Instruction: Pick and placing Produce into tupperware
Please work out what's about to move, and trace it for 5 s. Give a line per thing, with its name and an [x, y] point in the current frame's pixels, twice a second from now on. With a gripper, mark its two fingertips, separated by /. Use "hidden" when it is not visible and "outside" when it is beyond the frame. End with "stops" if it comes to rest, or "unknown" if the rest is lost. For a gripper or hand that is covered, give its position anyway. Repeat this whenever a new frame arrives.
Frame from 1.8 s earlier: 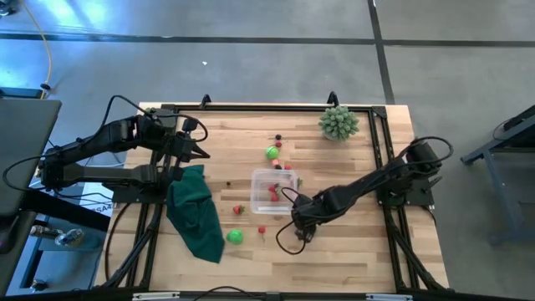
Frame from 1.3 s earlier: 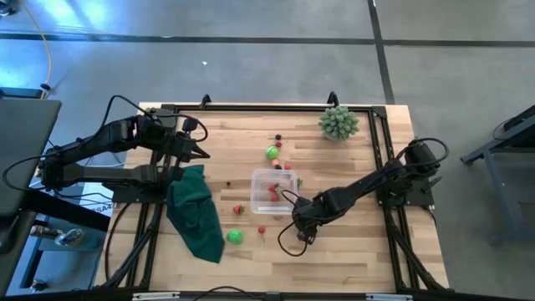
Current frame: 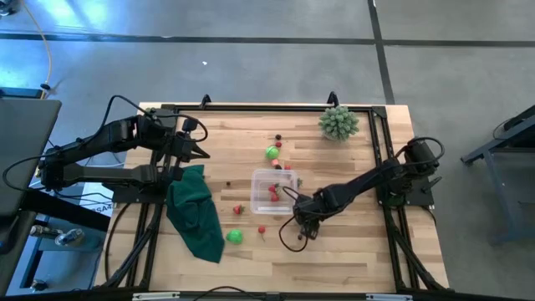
green pea pod: hidden hidden hidden hidden [299, 224] [288, 209] [274, 189] stops
robot's right gripper: [307, 224]/[311, 214] [308, 224]/[311, 215] [306, 223]/[309, 215] [304, 223]/[306, 217] [304, 232]/[305, 225] [276, 189]/[279, 182] [273, 191]/[274, 184] [276, 195]/[278, 189] stops

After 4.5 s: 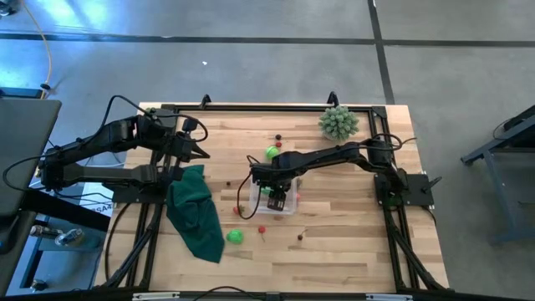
robot's right gripper: [276, 198]/[278, 190] [276, 198]/[278, 190] [275, 195]/[277, 187] [275, 192]/[278, 183] [293, 215]/[300, 206] [294, 228]/[300, 219] [280, 221]/[279, 210] [305, 213]/[303, 202] [311, 230]/[308, 220] [302, 239]/[299, 229] [302, 244]/[298, 233]

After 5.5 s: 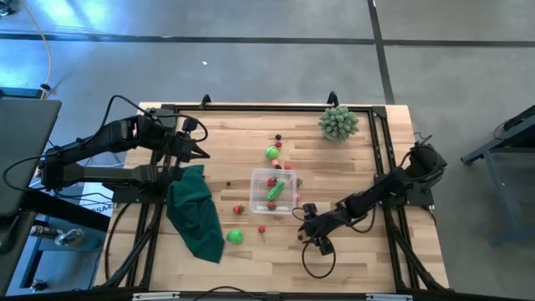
dark cherry: [300, 237] [300, 237] [300, 237] [300, 237] [293, 235] [286, 232] [282, 230] hidden hidden hidden hidden
robot's right gripper: [303, 243]/[299, 232] [302, 242]/[298, 232] [301, 243]/[297, 235] [300, 242]/[297, 234] [300, 239]/[298, 234] [294, 239]/[292, 234] [268, 212]/[267, 206] [266, 191]/[266, 186] [262, 192]/[263, 188] stops

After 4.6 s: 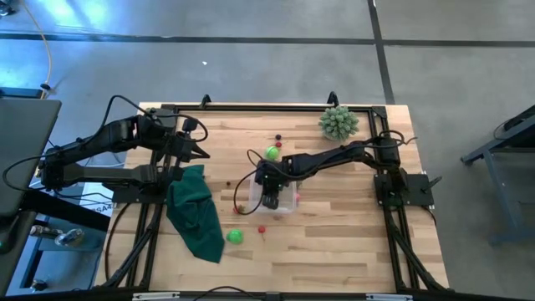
robot's right gripper: [262, 195]/[263, 189] [260, 195]/[261, 190] [259, 197]/[260, 191] [272, 179]/[273, 172] [301, 199]/[302, 193] [308, 197]/[309, 188] [302, 207]/[302, 196] [296, 205]/[297, 194] [294, 202]/[295, 191] stops

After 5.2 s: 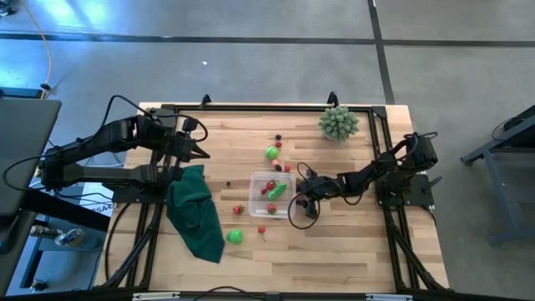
small pink fruit: [298, 197] [298, 197] [299, 198] [301, 200] [287, 200] [272, 199] [264, 197] stops
robot's right gripper: [293, 203]/[293, 193] [293, 202]/[293, 195] [294, 203]/[294, 197] [302, 204]/[301, 198] [288, 187]/[288, 180] [269, 203]/[268, 196] [265, 204]/[264, 198] [265, 204]/[264, 197] [264, 204]/[263, 198] [262, 205]/[261, 194] [263, 197]/[262, 187]

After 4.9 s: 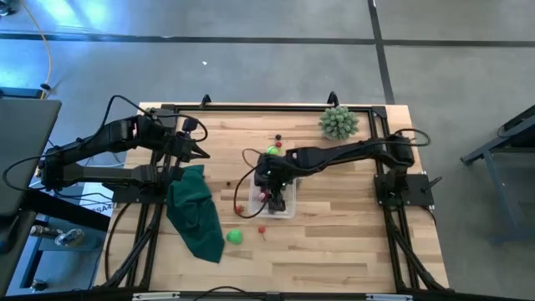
robot's right gripper: [262, 201]/[261, 191] [275, 186]/[274, 174] [274, 177]/[273, 166] [278, 131]/[282, 123] [276, 132]/[279, 124] [278, 137]/[280, 130] [277, 139]/[279, 131] [277, 141]/[279, 134] [276, 141]/[279, 134] [277, 138]/[278, 134] [276, 137]/[277, 133]

